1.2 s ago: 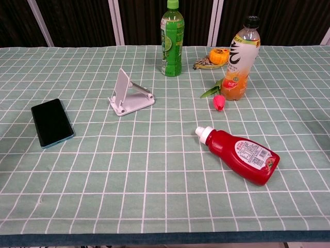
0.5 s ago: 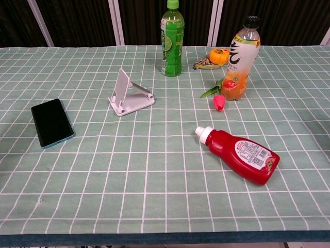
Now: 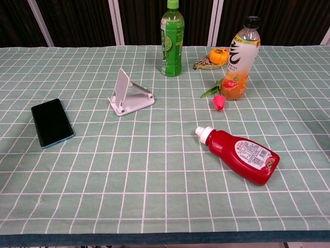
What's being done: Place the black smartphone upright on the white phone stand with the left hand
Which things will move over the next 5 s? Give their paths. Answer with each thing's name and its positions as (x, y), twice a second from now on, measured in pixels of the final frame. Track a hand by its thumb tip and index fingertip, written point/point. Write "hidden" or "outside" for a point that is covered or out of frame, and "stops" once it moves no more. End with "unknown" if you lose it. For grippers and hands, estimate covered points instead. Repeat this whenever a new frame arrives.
black smartphone: (52, 123) (52, 123) (52, 123) (52, 123) (52, 123) (52, 123) (52, 124) (51, 124) (54, 115) (68, 79) (87, 60)
left robot hand: outside (0, 109)/(45, 82) (5, 118)/(52, 92) (17, 127)/(65, 104) (28, 131)/(72, 111) (32, 132)/(73, 112) (35, 133)/(74, 113) (36, 133)/(71, 115) (39, 126)/(68, 106) (63, 96)/(72, 70) (90, 76)/(84, 52)

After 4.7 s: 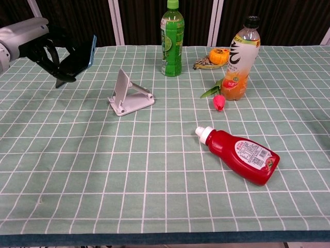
black smartphone: (76, 61) (95, 59) (113, 59) (122, 65) (120, 70) (120, 74) stops
left robot hand: (75, 80)/(74, 52) (101, 73)/(91, 52) (120, 70)/(109, 52) (129, 75)/(118, 59) (128, 79)/(116, 64) (127, 82)/(116, 67) (126, 83)/(115, 68) (121, 82)/(112, 65) (116, 79)/(109, 60) (105, 72)/(97, 47) (78, 64)/(70, 32)

